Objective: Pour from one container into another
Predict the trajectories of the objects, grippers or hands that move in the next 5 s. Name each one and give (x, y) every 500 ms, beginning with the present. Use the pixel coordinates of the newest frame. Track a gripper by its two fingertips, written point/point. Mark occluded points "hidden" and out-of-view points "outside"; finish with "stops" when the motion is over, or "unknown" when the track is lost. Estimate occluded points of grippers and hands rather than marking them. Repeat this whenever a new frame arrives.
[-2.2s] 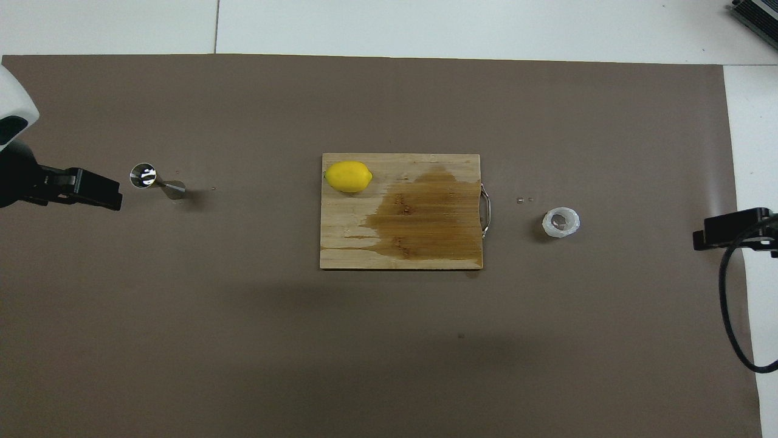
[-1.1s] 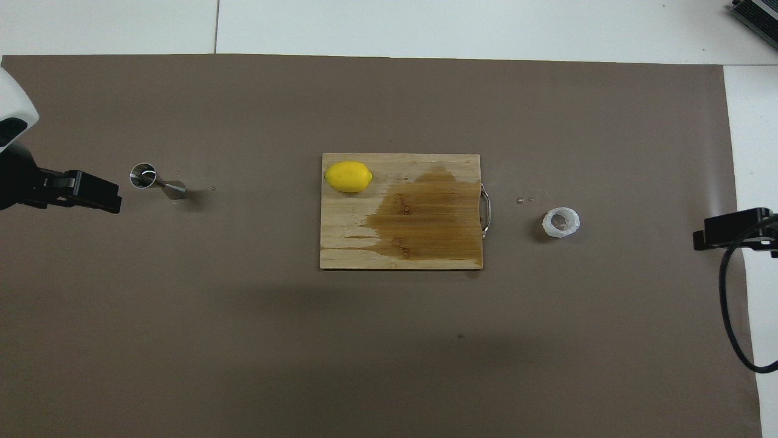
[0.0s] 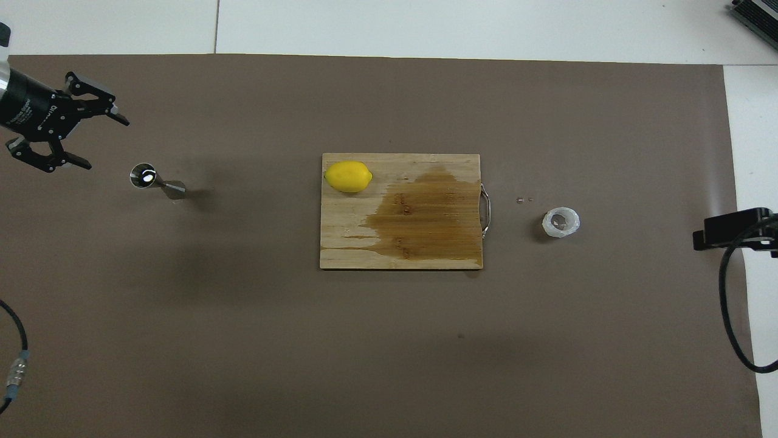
steel jigger: (157, 183) (157, 183) (157, 183) (157, 183) (157, 183) (157, 183) (157, 183) (156, 182) (152, 181) (148, 180) (198, 164)
robot's left gripper: (122, 122)/(87, 162) (112, 112)/(94, 158) (113, 112)/(105, 159) (122, 136)/(123, 181) (131, 156)/(136, 198) (144, 163)/(151, 203) (156, 165)/(165, 199) (163, 167)/(172, 194) (169, 175)/(171, 180) (180, 164)/(182, 169) (238, 153)/(239, 158)

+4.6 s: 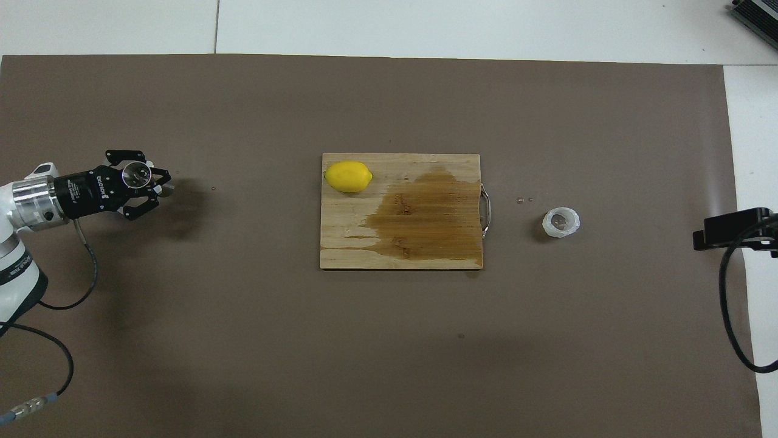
steel jigger: (148, 180) (209, 161) (289, 172) (369, 184) (392, 195) (403, 202) (410, 207) (411, 208) (418, 207) (413, 209) (411, 210)
robot's left gripper: (189, 162)/(190, 167) (247, 153)/(248, 158) (324, 157)/(324, 163) (396, 177)/(397, 182) (417, 185)/(418, 191) (424, 196)/(425, 201) (432, 200)/(434, 205) (431, 202)/(433, 207) (430, 185)/(437, 214) (421, 176)/(428, 222) (416, 180)/(414, 227)

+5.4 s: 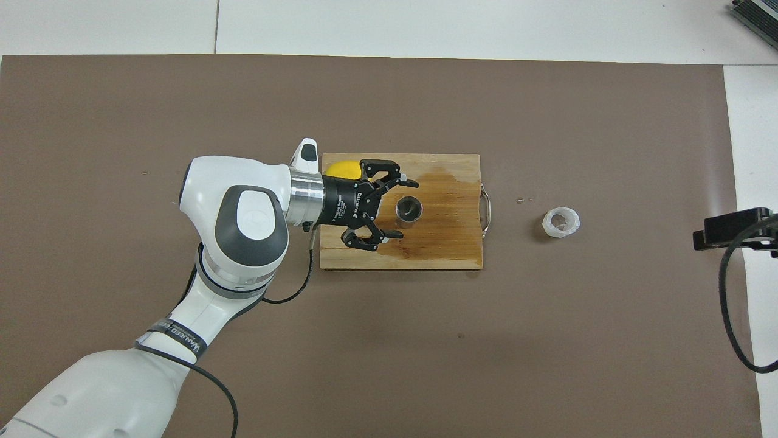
robot's left gripper: (414, 183)/(401, 230) (381, 192)/(348, 226) (302, 188)/(253, 207) (230, 195)/(172, 199) (146, 216)/(82, 213) (86, 193)/(18, 195) (91, 185)/(23, 186) (95, 203)/(28, 199) stops
robot's right gripper: (772, 248)/(700, 241) (772, 248)/(700, 241) (772, 248)/(700, 241) (772, 248)/(700, 241) outside/(709, 241) outside/(719, 246) outside/(722, 257) (763, 228)/(721, 261) (764, 240)/(738, 281) (699, 226)/(687, 265) (631, 219)/(623, 261)

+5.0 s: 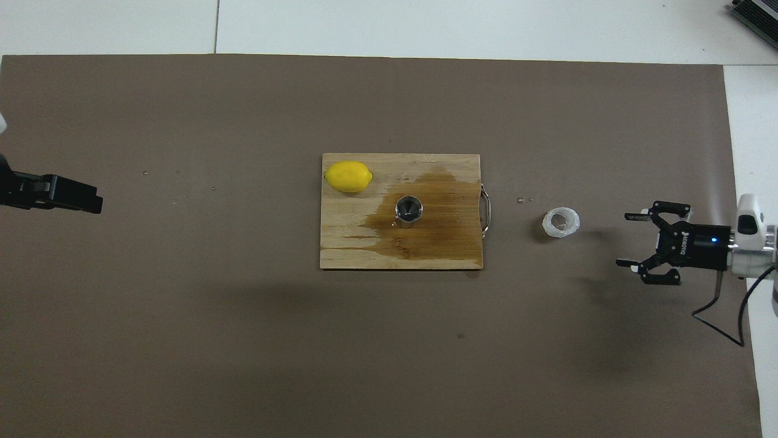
small clear cup: (560, 223) (560, 223) (560, 223) (560, 223) (560, 223) (560, 222) (551, 209) (516, 186) (466, 186) (438, 200) (425, 208)
robot's right gripper: (626, 218)/(619, 260) (573, 201)/(567, 242) (555, 199)/(552, 240) (554, 198)/(550, 240) (548, 199)/(545, 240) (545, 203)/(543, 237) (540, 202)/(538, 219) (491, 178)/(488, 189) (447, 184)/(444, 194) (429, 196)/(428, 207) (424, 202)/(424, 213)

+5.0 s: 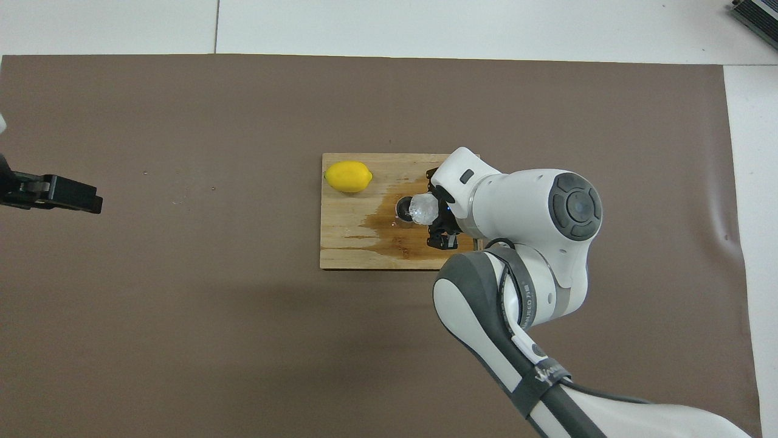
small clear cup: (424, 208) (428, 205) (429, 201) (428, 202) (428, 201) (429, 198) (470, 194) (535, 190) (546, 211) (552, 216) (550, 218)
robot's right gripper: (424, 202)/(424, 213) (429, 195)/(429, 206) (432, 188)/(433, 199) (433, 189)/(434, 200) (434, 189)/(435, 200) (424, 195)/(425, 206) (443, 178)/(443, 189) (513, 186)/(513, 197) (521, 205)/(521, 215) (528, 209)/(528, 218) (527, 211)/(527, 221)

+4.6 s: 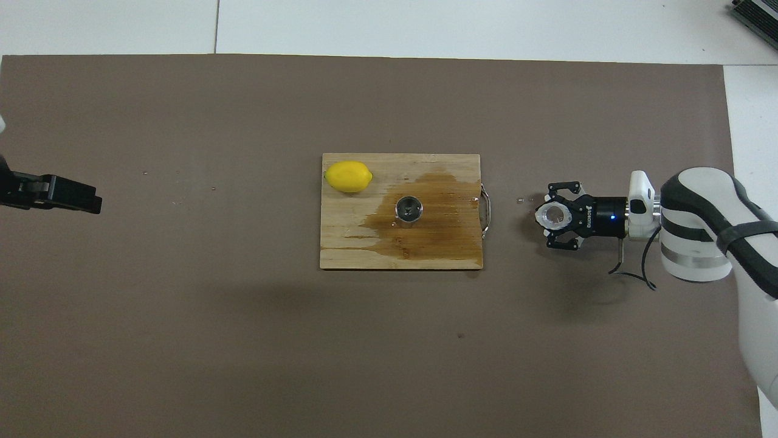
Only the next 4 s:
robot's right gripper: (528, 210)/(528, 219) (528, 210)/(527, 222) (536, 197)/(535, 237) (578, 207)/(577, 248) (617, 215)/(614, 253) (608, 222)/(582, 246) (607, 233)/(561, 241) (699, 228)/(640, 233) (733, 233)/(672, 232)

